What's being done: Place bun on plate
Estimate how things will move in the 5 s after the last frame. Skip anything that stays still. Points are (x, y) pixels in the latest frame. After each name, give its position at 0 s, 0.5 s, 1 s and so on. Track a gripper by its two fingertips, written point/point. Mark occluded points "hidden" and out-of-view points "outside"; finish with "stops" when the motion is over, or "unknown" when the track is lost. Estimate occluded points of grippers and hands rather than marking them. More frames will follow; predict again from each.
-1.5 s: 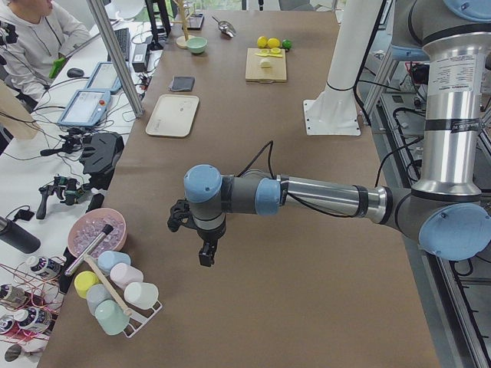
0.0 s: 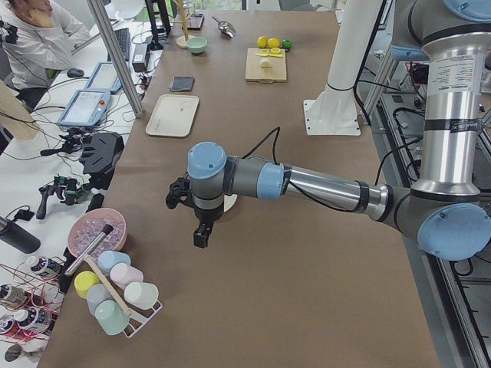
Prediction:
round cream plate: (214, 195) (214, 195) (214, 195) (214, 195) (214, 195) (214, 195) (214, 195) (214, 194) (214, 193) (220, 162) (226, 130)
robot's left gripper: (204, 244)/(215, 220) (185, 225)/(201, 202) (179, 222)/(196, 200) (189, 223)/(203, 202) (200, 225)/(210, 205) (207, 224)/(215, 206) (206, 222)/(213, 207) (207, 221)/(212, 210) (207, 218)/(211, 209) (203, 194)/(203, 193) (214, 151)/(214, 150)
robot's right gripper: (259, 4)/outside outside outside (254, 6)/(254, 1) (251, 21)/(251, 15) (249, 32)/(250, 25) stops

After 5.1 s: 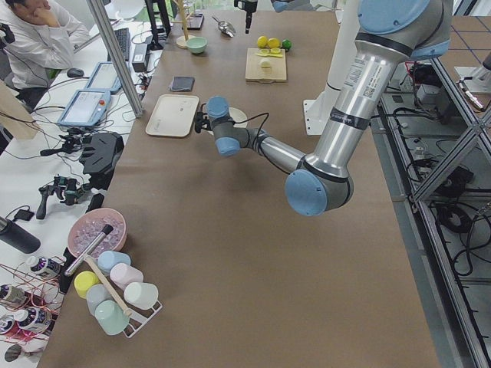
round cream plate: (228, 121) (238, 118) (247, 114) stops
small pale bun: (265, 63) (265, 63) (265, 63) (265, 63) (265, 63) (265, 63) (265, 63) (265, 63) (265, 63) (262, 65) (257, 72)
robot's left gripper: (222, 141)/(222, 140) (242, 128)/(242, 127) (241, 127)/(242, 118) (220, 133)/(221, 115) (196, 157)/(201, 138) (185, 179)/(194, 160) (185, 181)/(194, 161) (185, 181)/(194, 161) (184, 181)/(194, 161) (183, 183)/(191, 163) (172, 204)/(183, 182)
robot's right gripper: (248, 34)/(248, 27) (248, 34)/(248, 27) (245, 35)/(246, 28) (245, 43)/(247, 37) (250, 52)/(252, 45) (257, 62)/(259, 53) (264, 69)/(264, 60) (266, 69)/(265, 60) (265, 68)/(265, 62) (262, 66)/(262, 65) (256, 73)/(256, 72)

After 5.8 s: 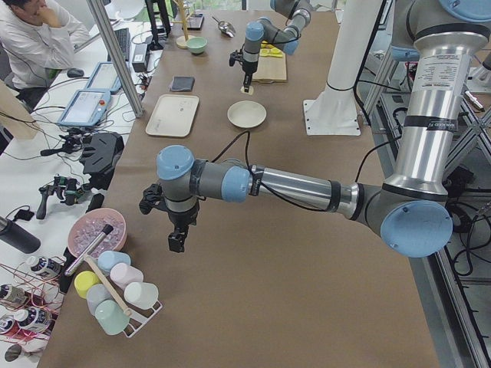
small pale bun: (247, 90) (247, 106) (248, 112) (249, 117) stops
robot's left gripper: (181, 250)/(193, 226) (183, 254)/(194, 230) (186, 257)/(197, 232) (187, 258)/(198, 233) (195, 266)/(204, 240) (216, 275)/(222, 248) (216, 273)/(222, 246) stops
robot's right gripper: (246, 93)/(246, 92) (245, 109)/(246, 108) (248, 116)/(252, 107) (244, 113)/(248, 103) (233, 102)/(238, 92) (227, 74)/(230, 65) (227, 42)/(228, 34) (246, 16)/(245, 9) (258, 9)/(258, 3) stops

